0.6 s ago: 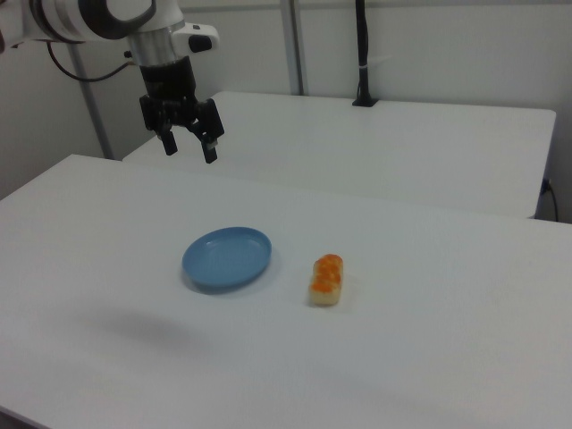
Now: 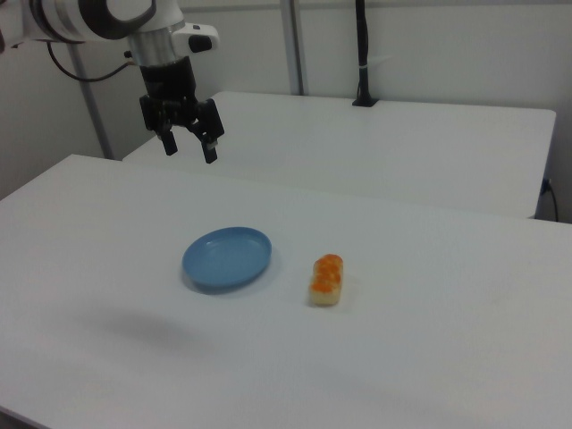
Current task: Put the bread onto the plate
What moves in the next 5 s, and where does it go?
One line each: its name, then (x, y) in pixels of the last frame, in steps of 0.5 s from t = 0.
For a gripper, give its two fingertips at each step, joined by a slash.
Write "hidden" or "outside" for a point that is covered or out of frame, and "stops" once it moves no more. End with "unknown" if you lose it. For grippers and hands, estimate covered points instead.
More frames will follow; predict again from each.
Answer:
orange-topped bread roll: (326, 280) (326, 280) (326, 280) (326, 280) (326, 280) (326, 280) (327, 279) (328, 275) (289, 242) (258, 236) (238, 246)
gripper: (212, 161)/(176, 154) (212, 161)/(176, 155) (227, 171)/(190, 164) (292, 201)/(253, 194) (340, 248)/(301, 242) (348, 267)/(309, 262) (349, 285)/(312, 280) (341, 286)/(327, 283) (313, 252)/(303, 251) (232, 239)/(223, 238) (232, 253)/(222, 251)

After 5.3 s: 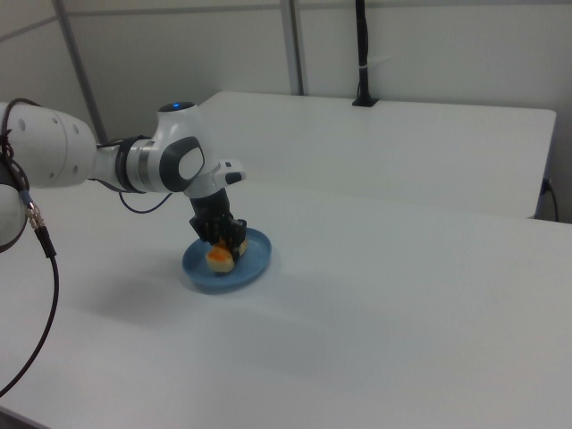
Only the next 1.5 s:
gripper: (237, 258)/(225, 256) (246, 245)/(215, 241) (217, 181)/(183, 176) (205, 164)/(168, 158)

